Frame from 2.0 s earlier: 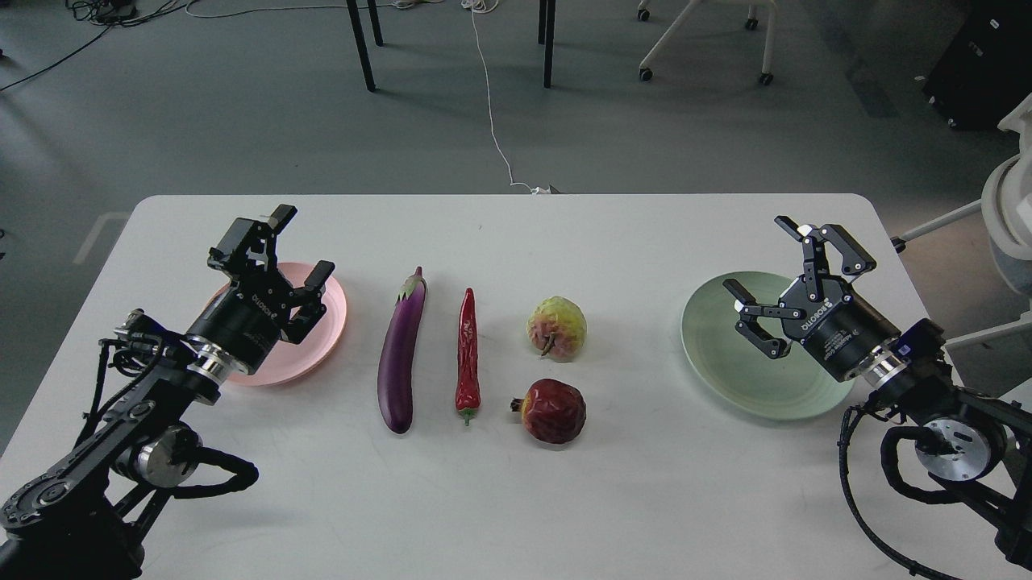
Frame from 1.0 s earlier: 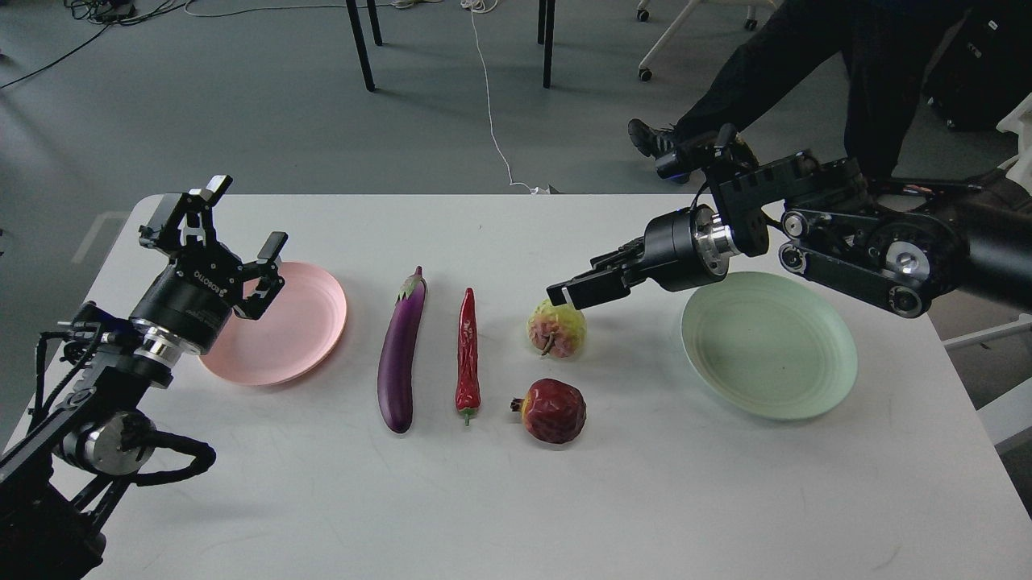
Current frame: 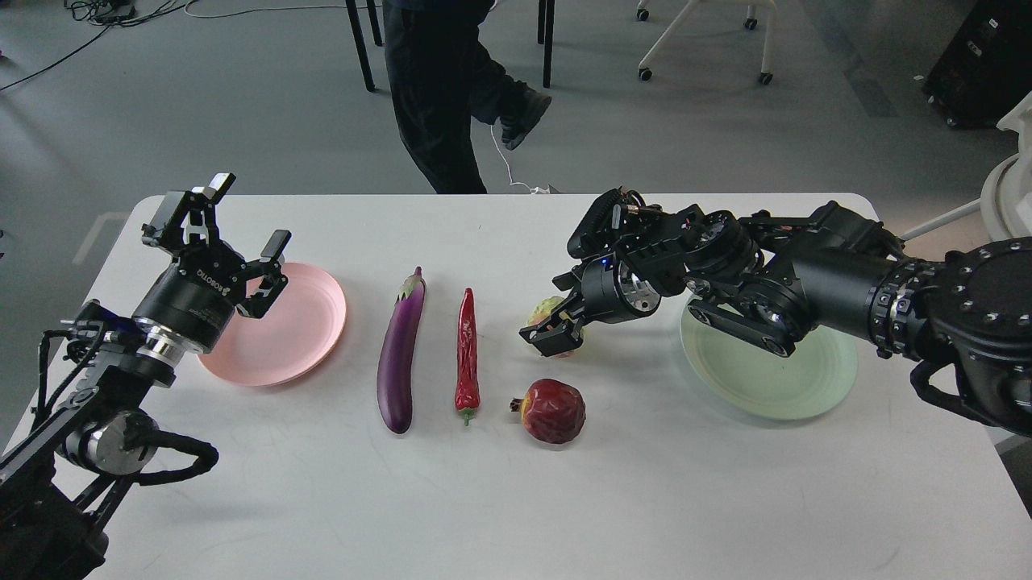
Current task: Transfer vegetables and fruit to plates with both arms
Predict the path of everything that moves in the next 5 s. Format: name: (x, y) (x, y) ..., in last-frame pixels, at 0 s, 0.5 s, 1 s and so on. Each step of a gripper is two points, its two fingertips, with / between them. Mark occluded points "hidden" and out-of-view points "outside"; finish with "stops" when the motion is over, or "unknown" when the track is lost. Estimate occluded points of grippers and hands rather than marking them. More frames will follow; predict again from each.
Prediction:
yellow-green and pink fruit: (556, 329) (555, 329) (638, 270) (755, 279) (755, 293) hidden (755, 295) hidden hidden (755, 295) (755, 295)
red pomegranate: (552, 411) (552, 411) (552, 411) (552, 411) (552, 411) (552, 411) (552, 411) (552, 411) (556, 403) (650, 307) (759, 335)
robot's left gripper: (237, 175)/(293, 228) (238, 172)/(295, 226) (239, 170)/(296, 224) (245, 173)/(302, 227) (245, 167)/(303, 221) (249, 161)/(308, 216) (250, 164)/(309, 219) (249, 162)/(308, 218) (250, 164)/(308, 219) (250, 160)/(308, 216) (264, 159)/(318, 216)
robot's right gripper: (533, 342)/(562, 295) (539, 339)/(551, 318) (644, 266)/(659, 246) (742, 286)/(764, 262) (747, 297)/(787, 257) (632, 371)/(655, 316) (587, 420)/(602, 361) (551, 436)/(564, 377) (558, 416)/(563, 393) (686, 306)/(697, 284) (756, 360)/(782, 314)

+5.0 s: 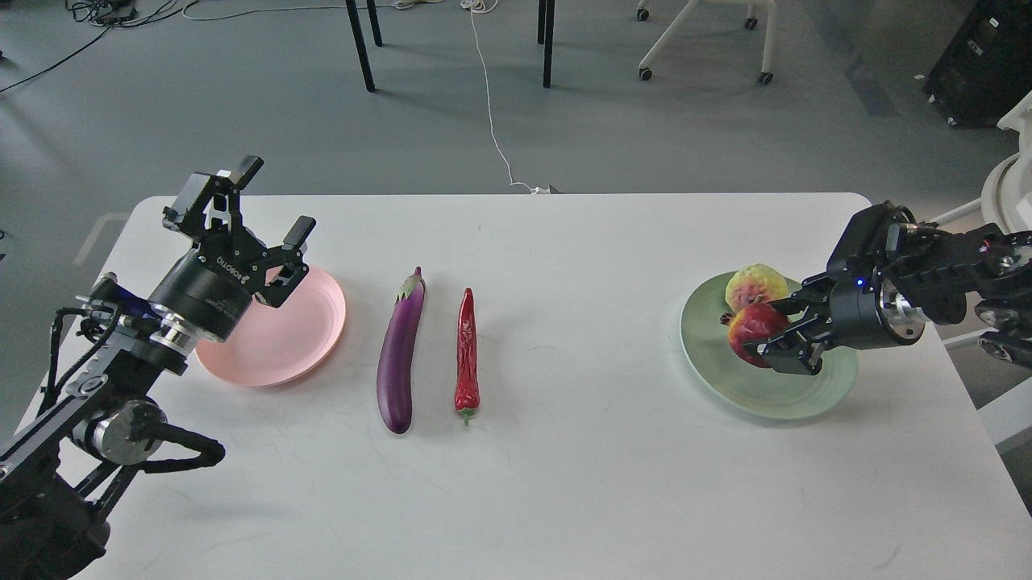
red pomegranate: (758, 333) (796, 370) (822, 349) (822, 366) (788, 372) (782, 371) (789, 371) stops
purple eggplant: (400, 351) (400, 351) (400, 351) (400, 351) (400, 351) (400, 351) (400, 350) (402, 346) (349, 316) (265, 313) (230, 314)
robot's left gripper: (265, 159)/(319, 216) (271, 160)/(321, 217) (330, 189)/(349, 239) (464, 291)/(419, 271) (417, 310)/(364, 292) (442, 326)/(392, 309) (436, 341)/(407, 330) (428, 331)/(418, 327) (361, 256)/(349, 254) (287, 299)/(260, 294) (288, 297)/(231, 284)
robot's right gripper: (755, 359)/(781, 314) (747, 295)/(786, 254) (749, 139)/(732, 199) (791, 147)/(746, 207) (790, 151)/(745, 211) (794, 152)/(749, 213) (795, 157)/(750, 217) (795, 157)/(750, 217) (791, 160)/(747, 220) (792, 170)/(748, 229) (789, 171)/(746, 230)

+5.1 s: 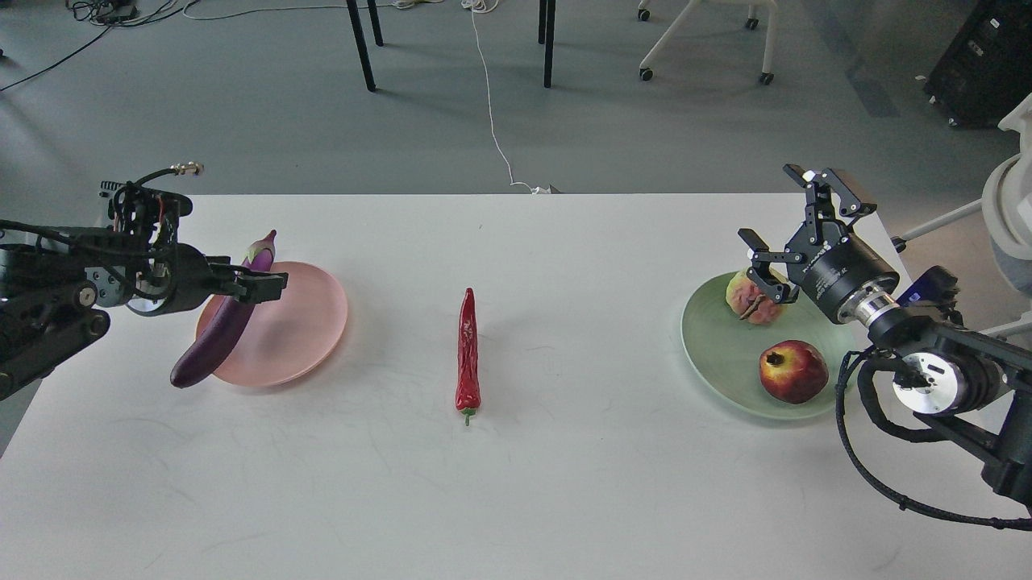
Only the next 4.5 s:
red chili pepper: (468, 356) (468, 356) (468, 356) (468, 356) (468, 356) (425, 341) (348, 316) (290, 301) (303, 324) (303, 324)
robot's left gripper: (290, 287)/(234, 275) (434, 260)/(381, 243) (473, 319)/(421, 301) (503, 348)/(452, 331) (487, 351)/(467, 345) (477, 348)/(472, 346) (381, 295)/(373, 292) (333, 295)/(281, 278) (396, 176)/(353, 201) unknown
robot's right gripper: (790, 171)/(746, 230) (796, 166)/(752, 225) (803, 178)/(759, 236) (802, 183)/(758, 241) (802, 183)/(758, 241) (801, 183)/(757, 241) (798, 183)/(754, 241) (793, 184)/(749, 242) (807, 140)/(757, 200) unknown

